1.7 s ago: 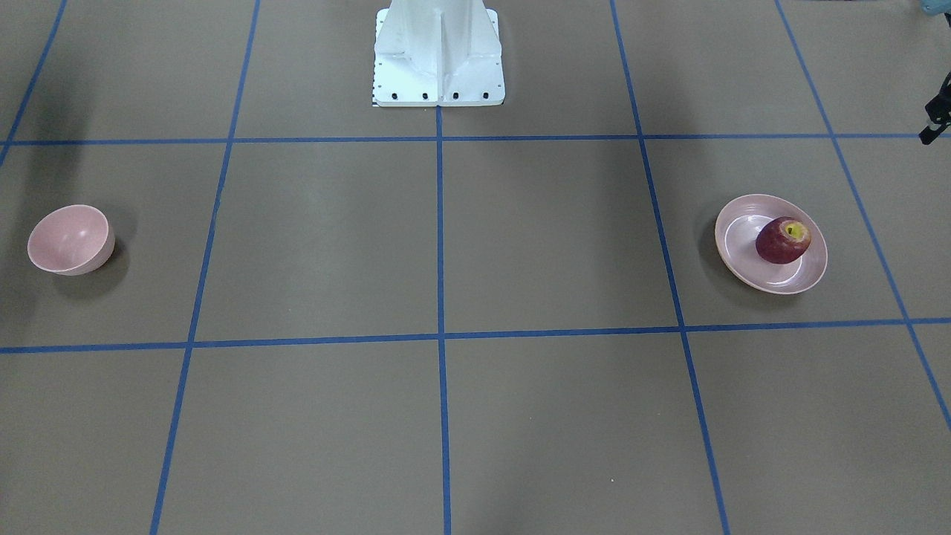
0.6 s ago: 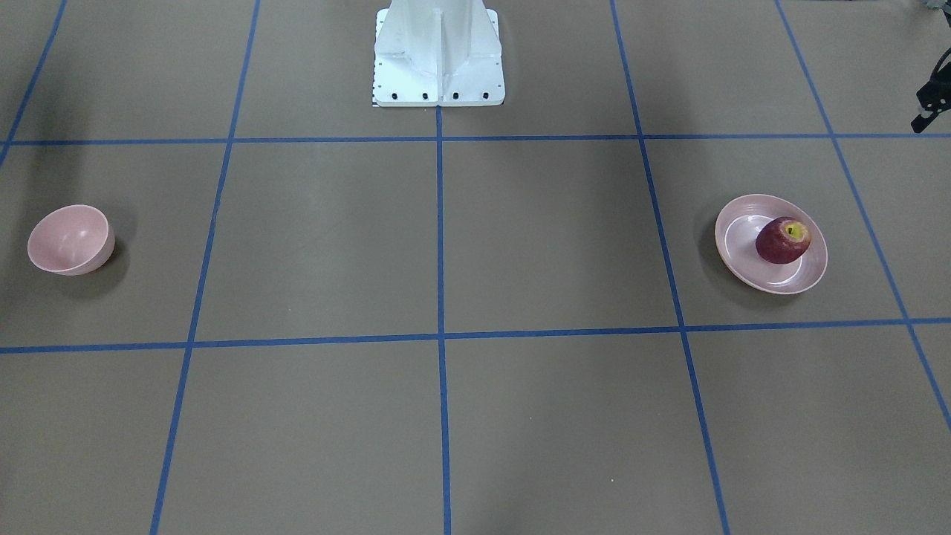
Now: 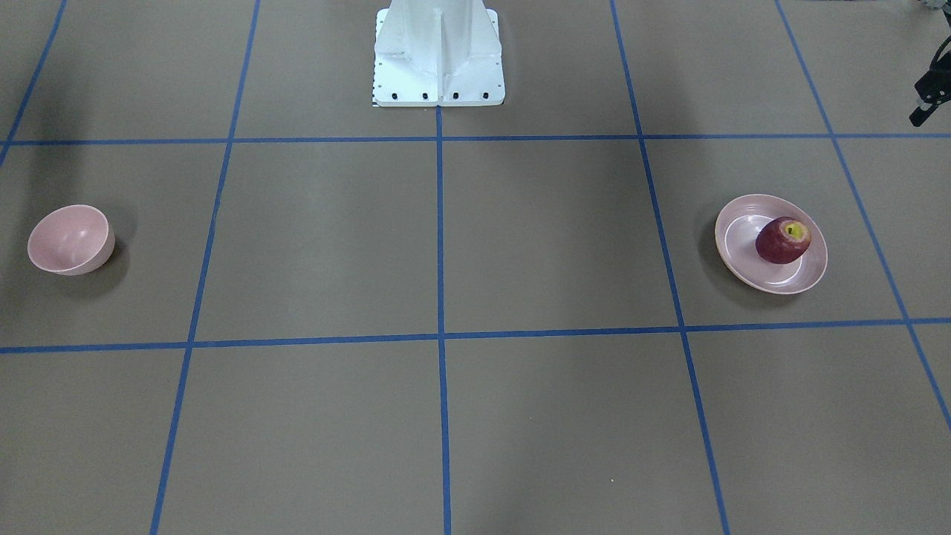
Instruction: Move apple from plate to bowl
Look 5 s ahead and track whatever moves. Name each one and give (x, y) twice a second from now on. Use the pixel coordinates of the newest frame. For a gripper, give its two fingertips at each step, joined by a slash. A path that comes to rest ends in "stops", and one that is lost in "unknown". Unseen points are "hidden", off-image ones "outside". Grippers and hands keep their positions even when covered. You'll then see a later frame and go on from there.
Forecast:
pink bowl: (70, 241) (70, 241) (70, 241) (70, 241) (70, 241) (70, 241) (70, 241) (70, 241) (82, 237) (95, 233) (168, 243)
robot's right gripper: outside outside outside outside (1, 197)/outside (29, 205)/outside (44, 231)/outside (64, 245)/(18, 241) (69, 247)/(44, 245) (65, 238)/(63, 239) (126, 242)/(124, 243)

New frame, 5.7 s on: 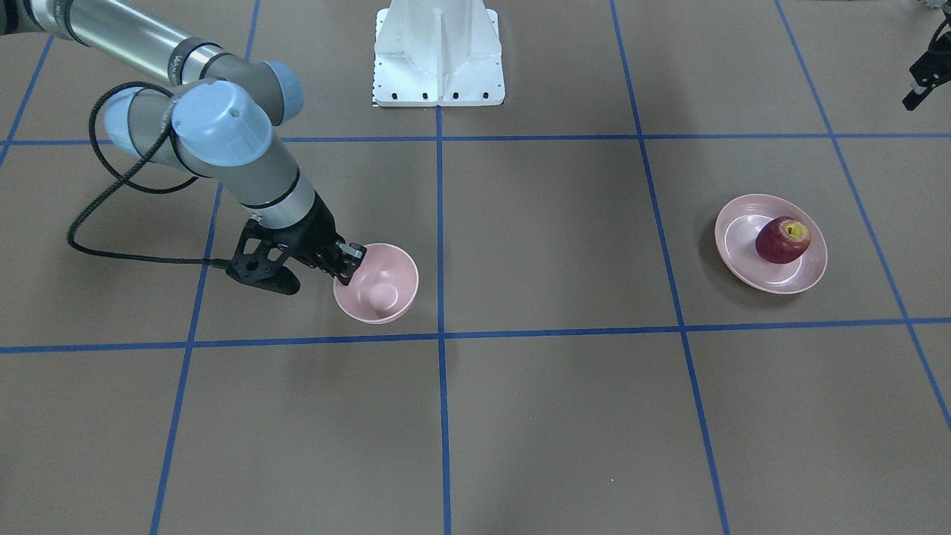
pink bowl: (376, 284) (426, 313) (437, 314) (441, 312) stops
red apple: (783, 241) (783, 241) (783, 241) (783, 241) (783, 241) (783, 241) (783, 241) (783, 241) (781, 240) (772, 239) (694, 225)
robot's left gripper: outside/(909, 108) outside/(908, 107) outside/(908, 107) outside/(908, 113) (922, 178)/(867, 173) (842, 220)/(788, 218) (830, 238)/(779, 235) (815, 239)/(765, 236) (805, 241)/(758, 237) (796, 240)/(755, 235) (766, 223)/(722, 220)
robot's right gripper: (345, 275)/(343, 275) (398, 305)/(396, 305) (416, 299)/(409, 297) (428, 293)/(390, 282) (281, 253)/(234, 241) (104, 220)/(52, 218) (42, 204)/outside stops

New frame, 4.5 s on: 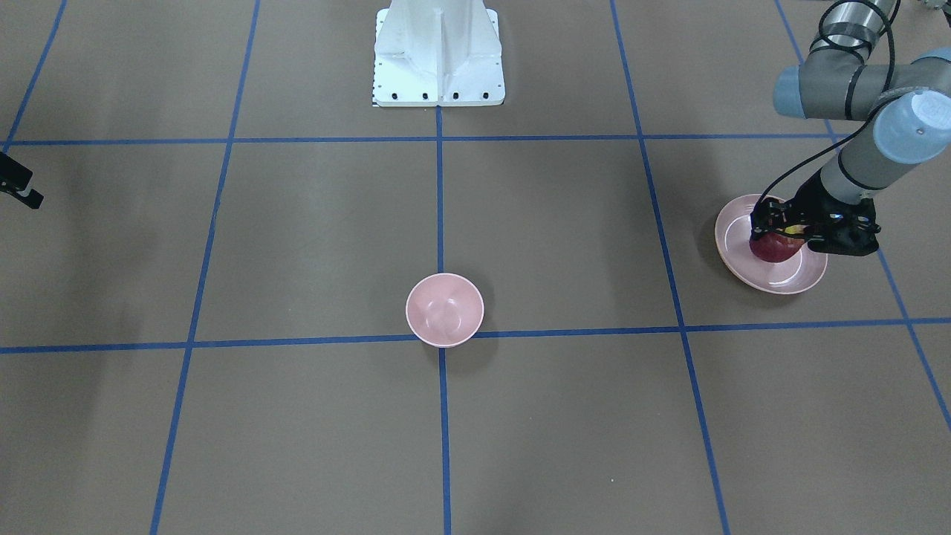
red apple: (776, 239) (697, 226) (614, 228) (523, 263) (440, 296) (441, 303) (441, 310) stops
robot's left gripper: (796, 240)/(756, 236) (769, 223)/(725, 220) (609, 212)/(562, 215) (487, 252)/(438, 259) (464, 285)/(417, 292) (464, 290)/(418, 296) (467, 300)/(422, 306) (469, 301)/(422, 307) (473, 299)/(419, 306) (521, 267)/(467, 272) (678, 225)/(624, 221)

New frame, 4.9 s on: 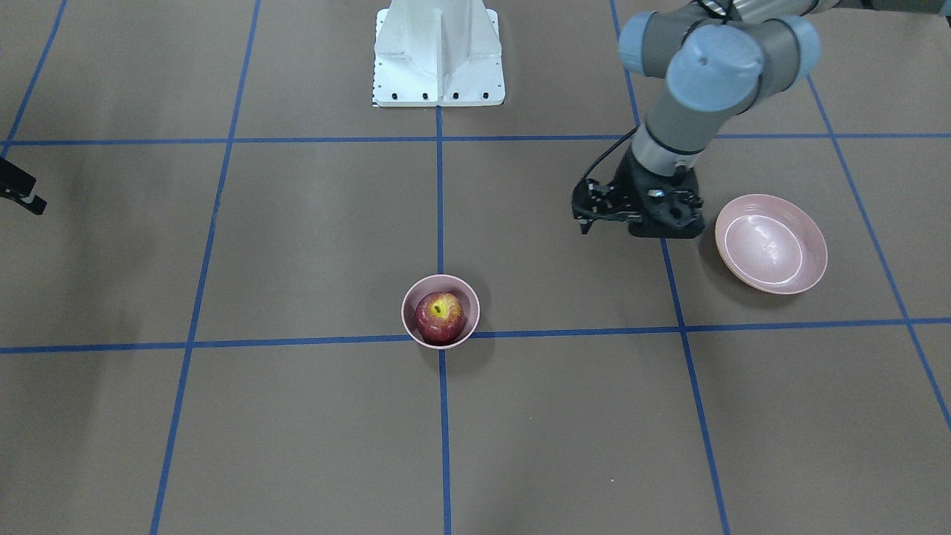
robot's left gripper: (636, 232)/(582, 230) (854, 213)/(794, 202) (936, 210)/(872, 199) (946, 209)/(882, 198) (944, 208)/(887, 198) (949, 206)/(894, 197) outside/(907, 198) outside/(915, 198) outside/(914, 196) outside/(914, 195) outside/(912, 188)
robot's right gripper: (47, 209)/outside (24, 209)/outside outside outside outside outside outside outside outside outside outside

